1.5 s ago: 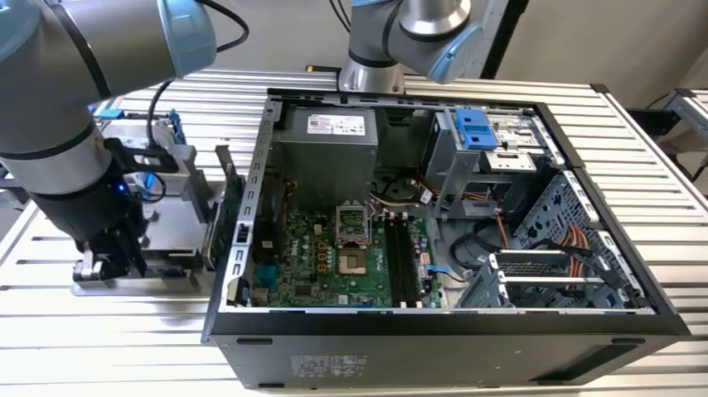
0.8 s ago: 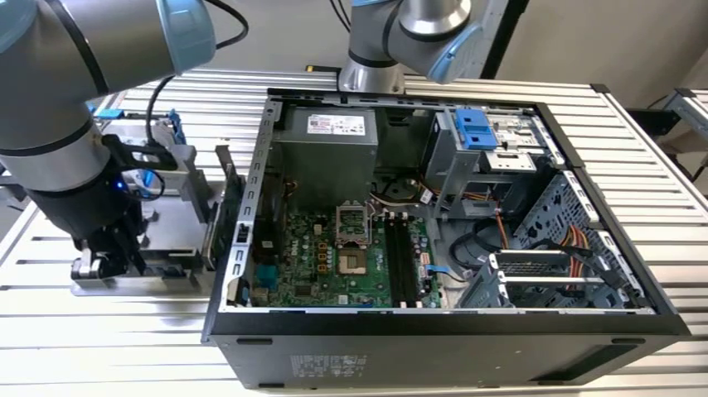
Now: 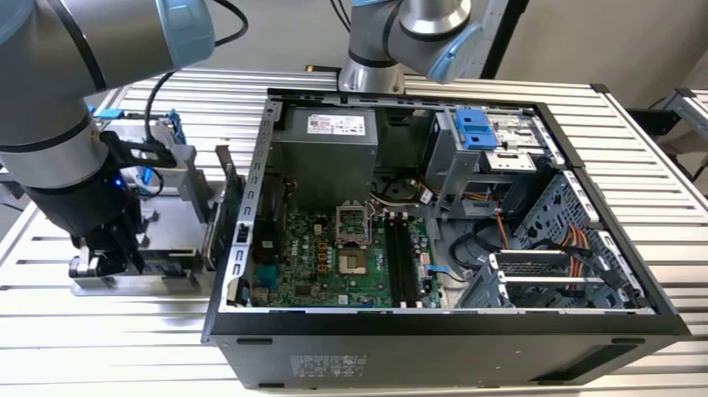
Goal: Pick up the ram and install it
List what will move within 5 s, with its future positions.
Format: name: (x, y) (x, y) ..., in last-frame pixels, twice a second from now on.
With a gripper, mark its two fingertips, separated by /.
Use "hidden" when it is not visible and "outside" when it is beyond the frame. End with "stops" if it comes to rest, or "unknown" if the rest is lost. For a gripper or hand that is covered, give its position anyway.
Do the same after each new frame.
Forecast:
RAM stick: (129, 270) (128, 269) (127, 268) (126, 266) (125, 265) (124, 264) (124, 263) (123, 261) stops
gripper: (134, 270)/(134, 270) (134, 269)/(134, 269) (132, 267)/(132, 267) (132, 266)/(132, 266) (131, 265)/(131, 265) (130, 264)/(130, 264) (129, 263)/(129, 263) (128, 261)/(128, 261) stops

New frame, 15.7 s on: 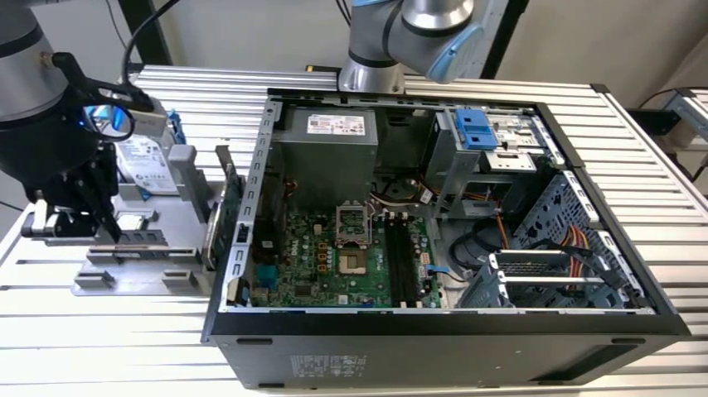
RAM stick: (106, 238) (106, 238) (105, 237) (105, 237) (104, 236) (102, 234) (100, 232) (98, 230) (96, 228) (94, 225) (92, 222)
gripper: (111, 238)/(111, 238) (110, 237)/(110, 237) (110, 237)/(110, 237) (110, 236)/(110, 236) (109, 236)/(109, 236) (108, 235)/(108, 235) (107, 233)/(107, 233) (105, 231)/(105, 231) (103, 228)/(103, 228) (101, 224)/(101, 224) (99, 221)/(99, 221)

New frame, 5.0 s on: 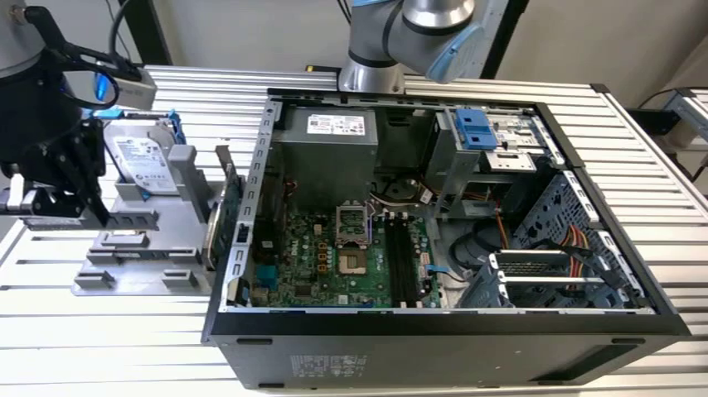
RAM stick: (92, 222) (90, 220) (88, 217) (87, 215) (84, 213) (82, 210) (80, 208) (77, 204) (74, 201) (71, 197) (68, 194)
gripper: (99, 221)/(99, 221) (97, 219)/(97, 219) (95, 217)/(95, 217) (94, 215)/(94, 215) (92, 212)/(92, 212) (90, 210)/(90, 210) (89, 208)/(89, 208) (87, 205)/(87, 205) (85, 203)/(85, 203) (82, 199)/(82, 199) (78, 194)/(78, 194)

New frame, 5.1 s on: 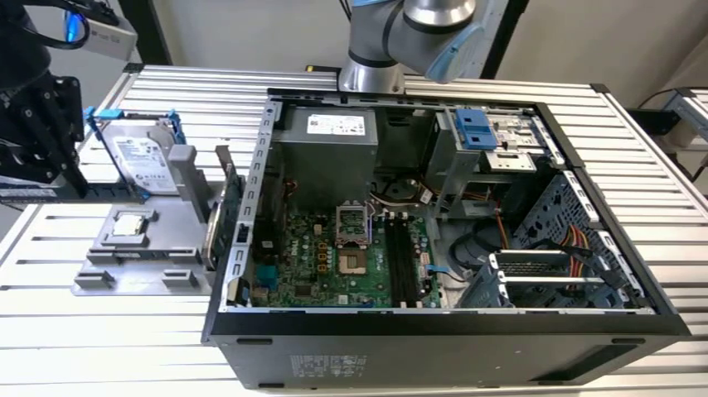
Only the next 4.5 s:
RAM stick: (67, 193) (64, 188) (61, 183) (58, 178) (56, 176) (55, 175) (55, 175) (55, 175) (59, 175) (65, 175)
gripper: (77, 193)/(77, 193) (74, 188)/(74, 188) (70, 182)/(70, 182) (66, 177)/(66, 177) (64, 175)/(64, 175) (64, 175)/(64, 175) (64, 175)/(64, 175) (64, 175)/(64, 175) (69, 175)/(69, 175) (74, 175)/(74, 175)

